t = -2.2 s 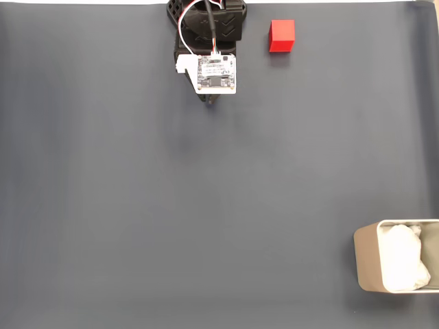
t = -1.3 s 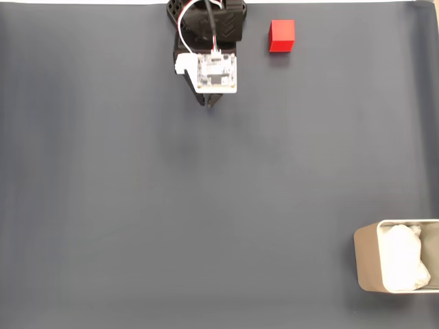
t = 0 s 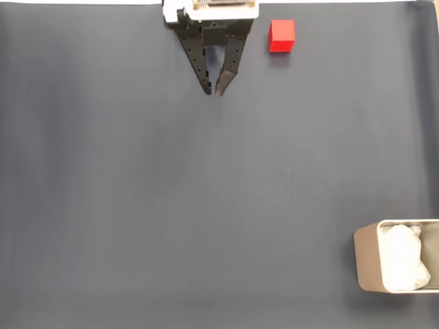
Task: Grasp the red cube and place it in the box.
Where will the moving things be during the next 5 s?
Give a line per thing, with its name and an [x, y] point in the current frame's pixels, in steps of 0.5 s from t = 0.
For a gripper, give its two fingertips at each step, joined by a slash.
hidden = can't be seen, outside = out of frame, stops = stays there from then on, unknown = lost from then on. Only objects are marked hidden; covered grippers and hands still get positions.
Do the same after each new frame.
black robot gripper: [209, 95]/[219, 96] [226, 117]/[236, 117] [293, 101]/[302, 97] [320, 61]/[327, 55] [340, 25]/[347, 17] [330, 8]/[336, 2] [312, 6]/[317, 0] [297, 13]/[301, 0] [292, 23]/[294, 0] [292, 37]/[293, 4] [289, 44]/[289, 10]

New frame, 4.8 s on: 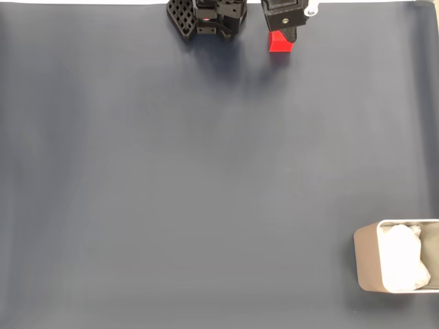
red cube: [281, 36] [281, 36] [281, 36] [281, 36] [281, 36] [282, 36] [285, 35] [293, 32] [315, 27] [346, 40] [376, 79]
black robot gripper: [292, 43]/[292, 8] [285, 46]/[285, 12] [285, 50]/[285, 16] [283, 53]/[284, 19] [283, 53]/[284, 20] [284, 52]/[285, 25] [287, 50]/[288, 25] [295, 47]/[295, 21] [316, 43]/[319, 16] [345, 56]/[353, 29] [370, 96]/[386, 70]

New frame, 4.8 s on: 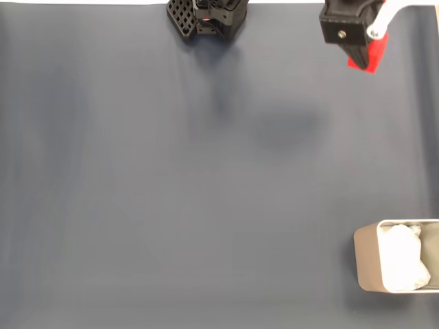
red cube: [368, 52] [390, 119] [398, 155] [405, 191] [414, 220] [421, 238] [423, 251] [425, 255] [425, 256] [404, 252] [391, 249]
black robot gripper: [364, 69]/[377, 42] [379, 135]/[401, 111] [385, 171]/[409, 147] [391, 207]/[417, 183] [399, 236]/[426, 212] [406, 254]/[433, 230] [408, 266]/[435, 242] [411, 271]/[437, 246] [411, 272]/[437, 247] [412, 271]/[438, 239] [412, 271]/[438, 234]

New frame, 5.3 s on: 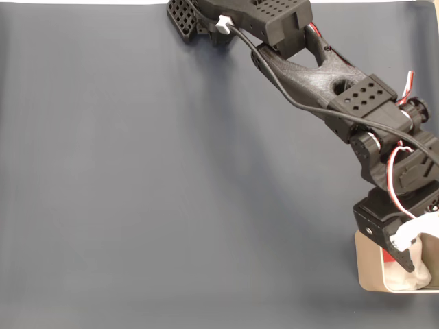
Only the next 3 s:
black robot gripper: [412, 271]/[438, 234] [412, 271]/[438, 236] [314, 273]/[330, 260] [236, 225]/[246, 225] [208, 143]/[217, 143] [206, 116]/[213, 118] [205, 101]/[211, 104]

